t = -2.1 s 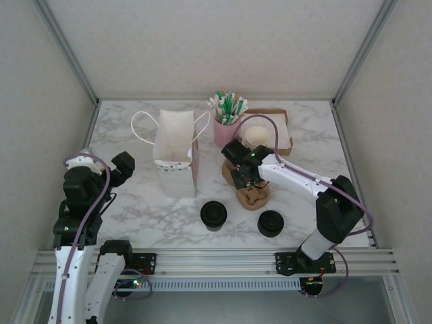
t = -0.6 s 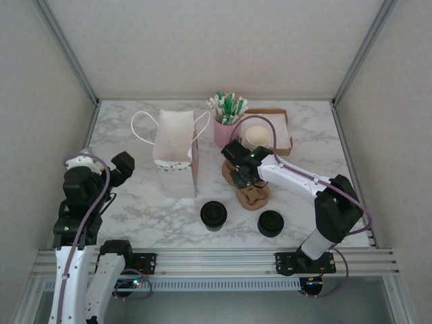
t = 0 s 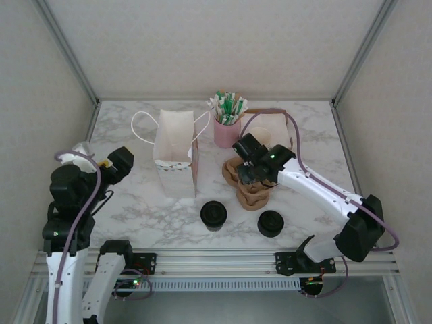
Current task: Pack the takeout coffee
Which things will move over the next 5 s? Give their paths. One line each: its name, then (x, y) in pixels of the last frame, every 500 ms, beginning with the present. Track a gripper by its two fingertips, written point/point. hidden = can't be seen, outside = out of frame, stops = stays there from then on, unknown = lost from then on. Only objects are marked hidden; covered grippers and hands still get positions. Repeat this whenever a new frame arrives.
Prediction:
brown pulp cup carrier: (248, 178) (248, 180) (248, 183) (248, 186) (249, 187) (249, 187) (250, 187) (251, 176) (253, 158) (226, 131) (200, 121)
robot's left gripper: (105, 161)/(124, 147) (115, 142)/(136, 130) (136, 142)/(153, 134) (152, 148)/(158, 145) (146, 148)/(146, 148) (153, 149)/(154, 148) (145, 147)/(159, 136) (122, 133)/(144, 120) (103, 122)/(120, 108) (116, 121)/(128, 109) (144, 128)/(153, 117)
robot's right gripper: (245, 169)/(255, 167) (245, 169)/(255, 168) (245, 178)/(254, 177) (245, 180)/(254, 179) (244, 179)/(254, 178) (244, 179)/(256, 178) (244, 180)/(254, 179) (248, 179)/(256, 179) (251, 152)/(260, 152) (229, 126)/(239, 125) (196, 113)/(206, 111)

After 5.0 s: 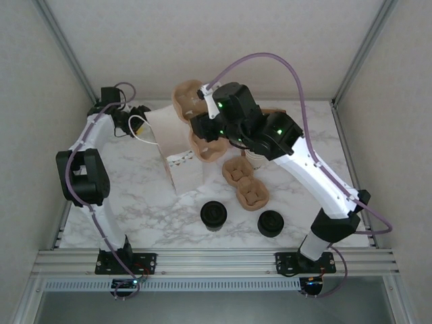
white paper bag: (176, 148) (181, 157) (184, 162) (185, 165) (185, 165) stops
brown pulp cup carrier: (200, 121) (186, 118) (179, 120) (175, 127) (177, 131) (178, 134) (179, 136) (179, 136) (180, 138) (181, 140) (182, 143)
robot's left gripper: (144, 128)/(153, 117) (154, 141)/(164, 130) (152, 151)/(162, 139) (136, 151)/(151, 138) (123, 128)/(141, 118) (135, 132)/(148, 127) (138, 135)/(152, 131) (143, 138)/(156, 134) (141, 134)/(154, 129) (136, 132)/(150, 126) (136, 132)/(150, 126)
robot's right gripper: (197, 113)/(206, 111) (182, 109)/(191, 107) (174, 113)/(183, 110) (170, 121)/(178, 118) (173, 128)/(181, 124) (173, 128)/(181, 125) (174, 127)/(182, 124) (174, 127)/(182, 124) (174, 128)/(182, 125) (175, 131)/(183, 128) (175, 135)/(183, 132)

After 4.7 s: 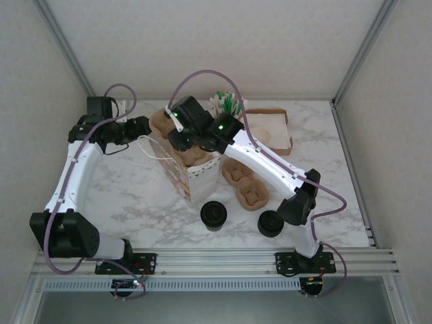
brown pulp cup carrier: (181, 140) (182, 144) (182, 146) (182, 146) (182, 146) (182, 146) (182, 146) (181, 147) (182, 150) (184, 155) (185, 159)
robot's right gripper: (175, 132)/(183, 128) (176, 138)/(184, 135) (179, 141)/(186, 138) (179, 141)/(186, 138) (179, 141)/(186, 138) (179, 141)/(186, 138) (179, 141)/(186, 138) (178, 142)/(185, 139) (178, 144)/(185, 140) (181, 150)/(188, 147) (182, 156)/(189, 152)

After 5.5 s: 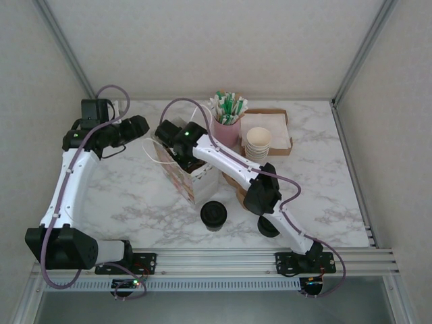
brown pulp cup carrier: (186, 163) hidden hidden hidden hidden (188, 171) stops
robot's right gripper: (183, 161)/(189, 157) (184, 165)/(190, 161) (184, 170)/(191, 166) (181, 171)/(191, 166) (177, 167)/(190, 160) (170, 153)/(187, 146) (170, 131)/(190, 125) (198, 144)/(214, 137) (224, 180)/(241, 171) (208, 211)/(224, 198) (203, 214)/(223, 205)

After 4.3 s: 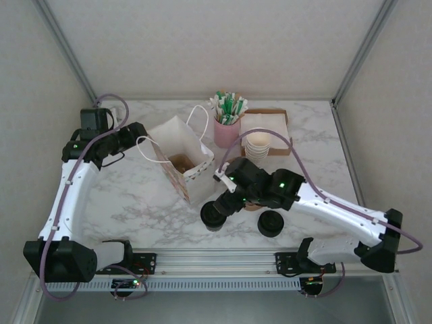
robot's right gripper: (217, 196)/(233, 184) (205, 217)/(222, 206) (200, 214)/(221, 205) (200, 212)/(221, 204) (201, 209)/(222, 202) (201, 209)/(221, 202) (201, 209)/(222, 202) (200, 211)/(221, 203) (200, 207)/(223, 199) (202, 211)/(224, 204) (202, 210)/(222, 204)

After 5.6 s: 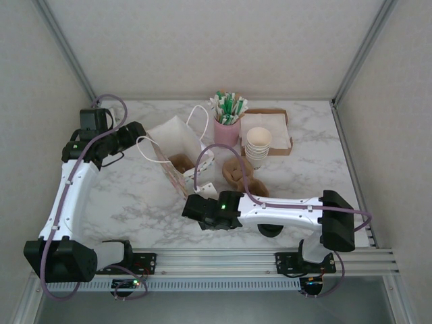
white paper bag: (182, 159) (182, 159) (182, 159) (182, 159) (182, 159) (182, 159) (185, 161) (191, 167) (200, 182) stops
brown pulp cup carrier: (188, 171) (188, 171) (188, 171) (188, 171) (188, 171) (188, 171) (190, 172) (194, 178) (204, 192) stops
coffee cup with black lid: (213, 215) (215, 213) (217, 202) (203, 175) (189, 148) (183, 140) (184, 150) (186, 156) (196, 169) stops
robot's left gripper: (125, 139)/(140, 131) (124, 139)/(140, 131) (125, 139)/(140, 131) (126, 140)/(141, 131) (129, 140)/(144, 131) (121, 128)/(134, 119) (147, 131)/(158, 122) (159, 147)/(171, 139) (167, 165)/(179, 157) (159, 163)/(172, 156) (153, 164)/(167, 157)
robot's right gripper: (202, 210)/(220, 204) (205, 208)/(222, 201) (213, 198)/(230, 187) (203, 176)/(220, 163) (187, 144)/(206, 134) (180, 131)/(197, 122) (179, 141)/(195, 132) (182, 149)/(197, 139) (189, 159)/(203, 149) (193, 162)/(207, 151) (189, 161)/(203, 151)

